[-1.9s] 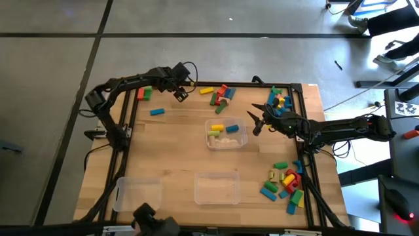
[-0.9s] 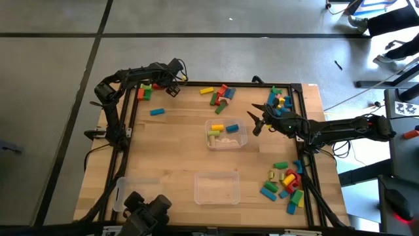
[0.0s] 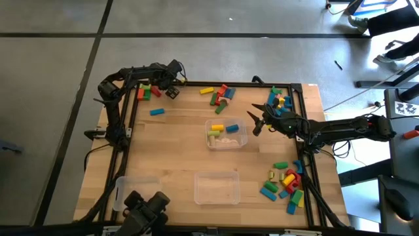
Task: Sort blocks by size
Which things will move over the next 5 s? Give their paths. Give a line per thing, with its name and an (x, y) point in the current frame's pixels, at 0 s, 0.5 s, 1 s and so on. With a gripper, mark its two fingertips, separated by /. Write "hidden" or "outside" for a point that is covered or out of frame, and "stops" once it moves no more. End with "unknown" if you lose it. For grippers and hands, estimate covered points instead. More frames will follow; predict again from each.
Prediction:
red cylinder block: (156, 91) (155, 91) (154, 92) (157, 92) (156, 92) (156, 92) (158, 92) (159, 92) hidden (197, 90) (205, 105)
robot's left gripper: (160, 85)/(167, 91) (160, 89)/(166, 96) (156, 89)/(159, 98) (154, 87)/(160, 94) (154, 87)/(162, 91) (153, 88)/(162, 91) (154, 91)/(162, 94) (157, 91)/(161, 93) (165, 84)/(170, 86) (193, 90)/(196, 94) (213, 109)/(215, 115)

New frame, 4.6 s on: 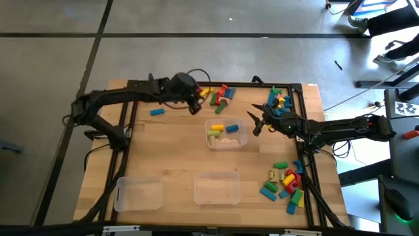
red cylinder block: (197, 90) (207, 109) (216, 127) (225, 135) (234, 142) stops
robot's left gripper: (198, 93)/(201, 98) (216, 112)/(217, 118) (220, 128)/(221, 134) (220, 128)/(221, 135) (219, 129)/(220, 138) (212, 132)/(213, 141) stops
robot's right gripper: (247, 111)/(252, 105) (247, 111)/(252, 105) (247, 111)/(251, 105) (245, 114)/(249, 108) (248, 111)/(252, 104) (258, 101)/(264, 95) (274, 102)/(282, 94) (279, 106)/(285, 100) (284, 111)/(288, 106) stops

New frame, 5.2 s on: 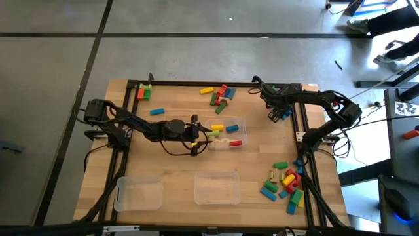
blue cylinder block: (286, 111) (286, 112) (285, 113) (283, 111) (272, 109) (249, 113) (235, 122) (230, 130) (229, 133) (225, 135) (225, 135)
robot's right gripper: (283, 111)/(288, 105) (280, 114)/(286, 109) (279, 116)/(283, 111) (279, 113)/(282, 109) (271, 105)/(275, 101) (244, 112)/(246, 107) (231, 125)/(233, 120) (227, 133)/(229, 128) (227, 135)/(229, 129) (232, 141)/(234, 133) (247, 145)/(250, 137)

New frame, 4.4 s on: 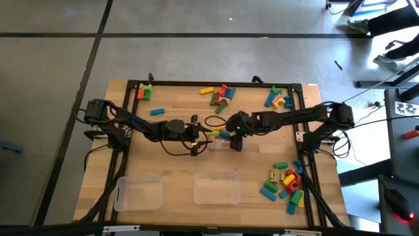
robot's right gripper: (228, 138)/(230, 130) (244, 145)/(246, 137) (265, 149)/(269, 141) (273, 158)/(274, 149) (284, 166)/(285, 157) (278, 170)/(279, 161) (280, 168)/(281, 162) (275, 163)/(277, 158) (261, 152)/(263, 147) (248, 141)/(250, 135) (239, 135)/(241, 130)

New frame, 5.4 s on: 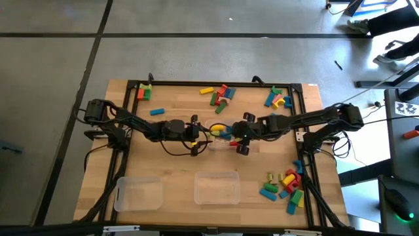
robot's left gripper: (212, 133)/(212, 142) (212, 133)/(212, 142) (212, 133)/(212, 142) (212, 133)/(212, 142) (212, 132)/(212, 141) (199, 115)/(201, 124) (183, 96)/(187, 104) (164, 92)/(171, 100) (157, 98)/(162, 107) (158, 105)/(159, 114) (158, 108)/(160, 115)
robot's right gripper: (235, 137)/(236, 132) (234, 134)/(235, 129) (233, 137)/(234, 131) (232, 138)/(235, 129) (238, 130)/(242, 121) (248, 124)/(252, 115) stops

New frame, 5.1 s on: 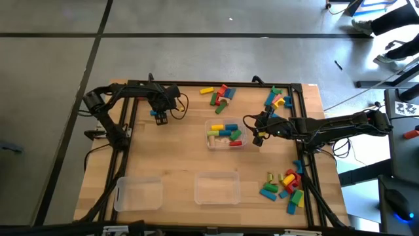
long blue block: (157, 112) (158, 113) (158, 116) hidden hidden (204, 163) (207, 173) (208, 178) (213, 178) stops
robot's left gripper: (158, 108)/(159, 115) (159, 111)/(159, 114) (160, 113)/(161, 116) (167, 120)/(168, 125) (193, 144)/(192, 148) (205, 159)/(203, 164) (212, 173)/(210, 178) (210, 178)/(209, 183) (212, 175)/(210, 184) (215, 184)/(212, 191) (208, 184)/(205, 189)
robot's right gripper: (246, 126)/(250, 117) (246, 126)/(250, 117) (246, 126)/(249, 117) (246, 126)/(249, 117) (246, 126)/(249, 117) (243, 129)/(246, 120) (241, 147)/(241, 137) (245, 161)/(243, 150) (245, 161)/(243, 150) (250, 168)/(247, 157) (257, 180)/(254, 169)

